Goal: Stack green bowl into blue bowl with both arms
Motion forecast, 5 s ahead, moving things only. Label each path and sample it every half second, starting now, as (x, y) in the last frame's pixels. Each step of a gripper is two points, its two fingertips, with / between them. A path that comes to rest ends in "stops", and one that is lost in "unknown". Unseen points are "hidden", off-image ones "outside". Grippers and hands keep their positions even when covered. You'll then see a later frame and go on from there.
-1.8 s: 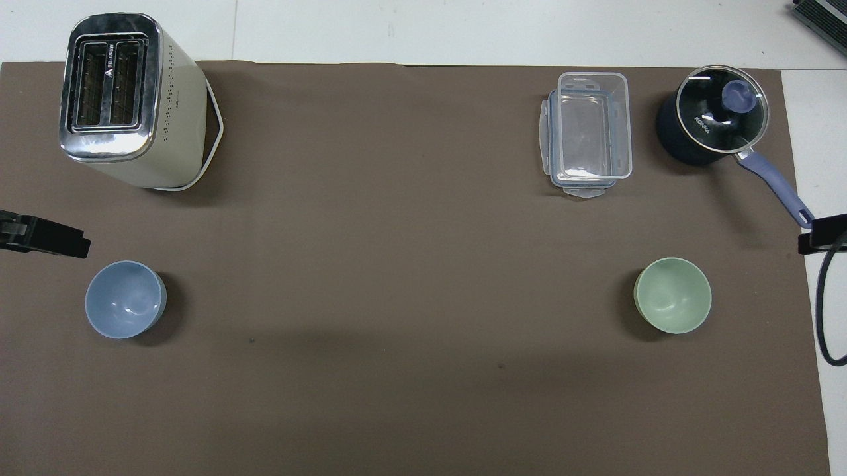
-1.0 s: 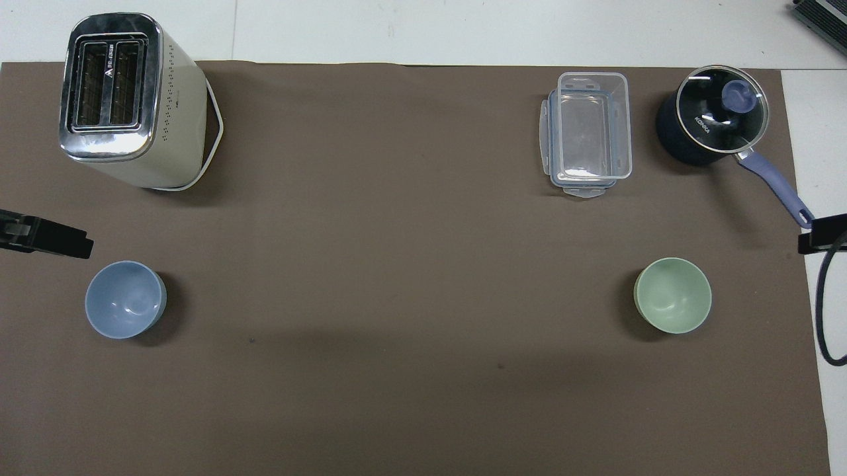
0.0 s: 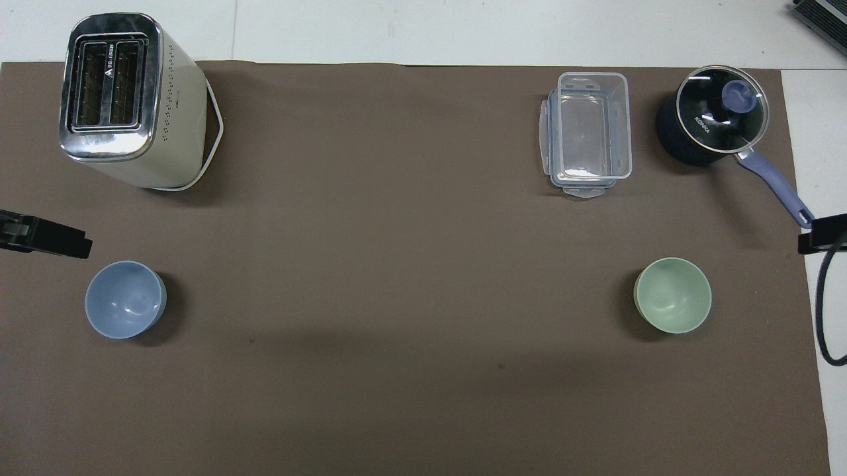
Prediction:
robot's left gripper: (80, 247)/(4, 236) (80, 247)/(4, 236) (80, 247)/(4, 236) (80, 247)/(4, 236) (78, 243)/(2, 232) (70, 239)/outside (46, 244)/outside (52, 249)/outside (62, 262)/(7, 255) (77, 270)/(30, 264) (97, 277)/(59, 273)

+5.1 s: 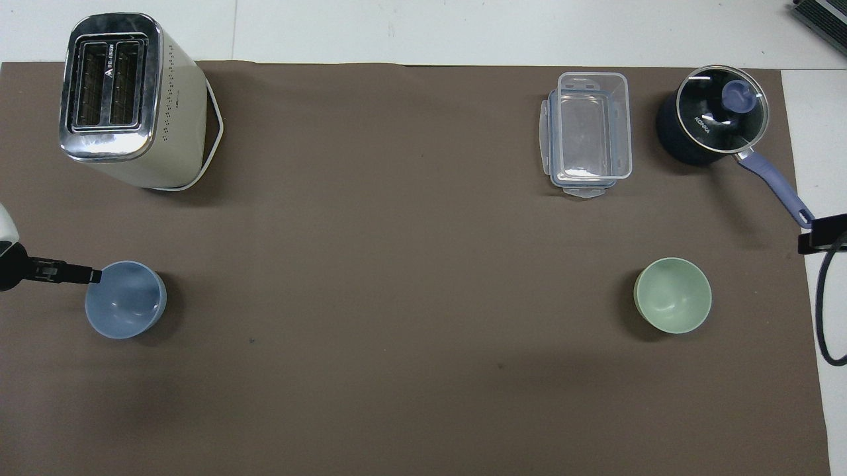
blue bowl: (126, 300) (126, 300) (125, 296) (124, 290) (145, 291) (201, 292) (274, 294) (358, 303) (425, 311) stops
robot's left gripper: (101, 278)/(64, 275) (111, 286)/(81, 284) (95, 289)/(89, 289) (93, 286)/(91, 286) (102, 280)/(100, 280) (168, 282)/(166, 282) (257, 286)/(255, 286) (359, 302)/(357, 302) (393, 306)/(388, 306) (406, 300)/(362, 301) (343, 290)/(293, 287)
robot's right gripper: outside/(802, 242) outside/(802, 242) outside/(802, 242) outside/(802, 242) outside/(802, 243) outside/(794, 242) outside/(797, 243) outside/(779, 242) (789, 247)/(727, 248) (741, 264)/(689, 267) (729, 283)/(683, 288)

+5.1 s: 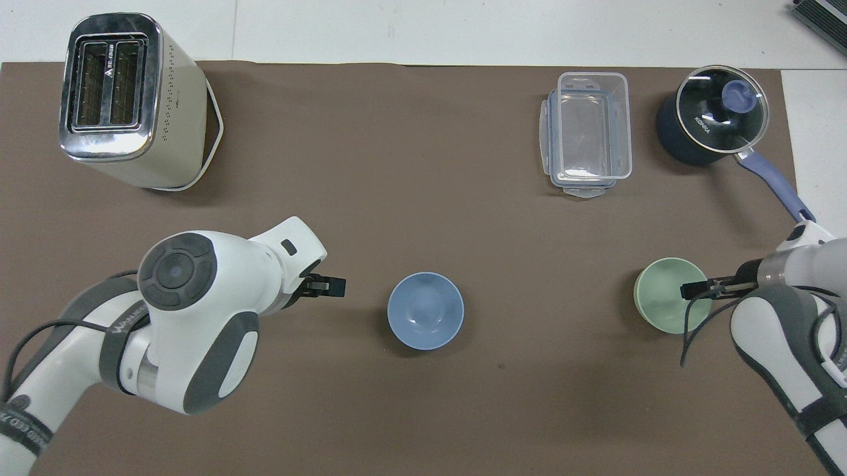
green bowl: (672, 295) (672, 295) (678, 287) (695, 270) (648, 254) (534, 253) (457, 264) (442, 280) (431, 298) (425, 307) (423, 314)
robot's left gripper: (332, 285)/(281, 281) (231, 250)/(174, 240) (111, 219)/(43, 205) (88, 210)/(17, 198) (89, 229)/(20, 218) (84, 229)/(13, 219) stops
robot's right gripper: (729, 285)/(683, 290) (721, 288)/(681, 292) (700, 284)/(698, 284) (735, 264)/(733, 264) (704, 246)/(702, 246) (566, 254)/(564, 254) (496, 270)/(493, 269) (474, 298)/(472, 298) (471, 305)/(469, 305) (466, 304)/(464, 304) (459, 311)/(457, 311)

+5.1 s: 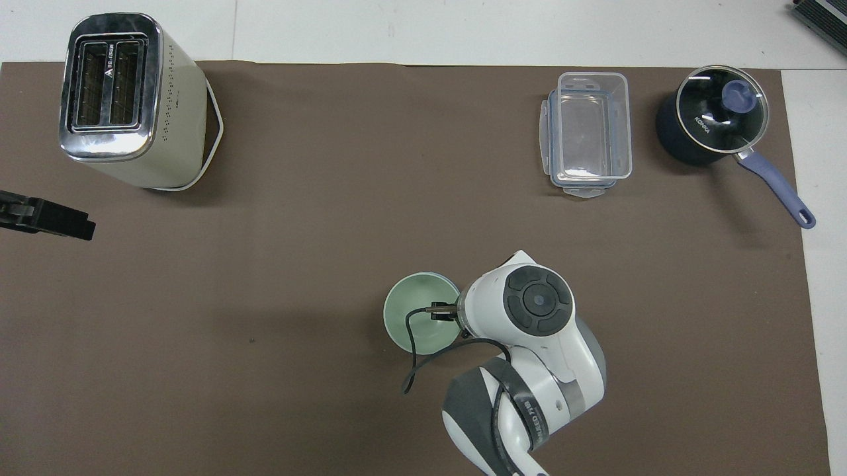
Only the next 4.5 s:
robot's right gripper: (460, 313)/(458, 313) (461, 313)/(458, 313) (460, 312)/(458, 312) (469, 309)/(447, 307) (503, 271)/(451, 265) (617, 236)/(558, 228) (742, 249)/(675, 237) outside/(774, 231) outside/(780, 229) outside/(775, 227)

